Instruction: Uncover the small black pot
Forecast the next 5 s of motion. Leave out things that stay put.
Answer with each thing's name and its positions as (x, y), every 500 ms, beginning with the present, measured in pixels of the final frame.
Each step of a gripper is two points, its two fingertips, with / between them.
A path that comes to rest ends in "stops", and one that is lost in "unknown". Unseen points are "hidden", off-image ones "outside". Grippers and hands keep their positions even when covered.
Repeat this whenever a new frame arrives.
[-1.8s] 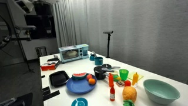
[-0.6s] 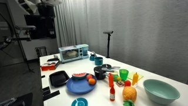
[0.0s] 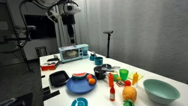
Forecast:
gripper: (73, 43)/(73, 42) (81, 44)/(80, 43) (80, 45)/(80, 43) (84, 50)/(86, 48) (93, 55)/(96, 52) (103, 59)/(106, 55) (107, 64)/(111, 60) (107, 68)/(111, 65) (106, 72)/(109, 69) (106, 70)/(108, 67) (106, 69)/(108, 66)

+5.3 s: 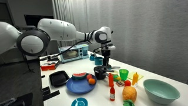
black pot lid with gray handle: (102, 69) (102, 69) (102, 69) (102, 69) (101, 67) (102, 63) (104, 61) (103, 56) (103, 54) (103, 55) (104, 59)
gripper: (106, 70)/(107, 67) (108, 74)/(110, 70) (110, 74)/(111, 72) (110, 73)/(110, 72) (109, 70)/(109, 69) (109, 65)/(110, 64) (112, 65)/(114, 64) (112, 58)/(113, 58) (110, 57)/(112, 57) (110, 58)/(112, 57) (112, 62)/(114, 61)

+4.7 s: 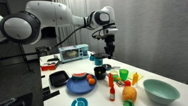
black pot lid with gray handle: (103, 56) (104, 60) (98, 70) (92, 87) (93, 93) (97, 94) (98, 94) (100, 95) (99, 97) stops
gripper: (110, 59)/(112, 58) (113, 64)/(114, 63) (107, 77)/(109, 76) (99, 98)/(102, 97) (97, 105)/(101, 103) (102, 104)/(106, 103) (103, 104)/(107, 102) (106, 104)/(109, 102) outside/(107, 105) outside/(108, 105) (99, 104)/(111, 99)

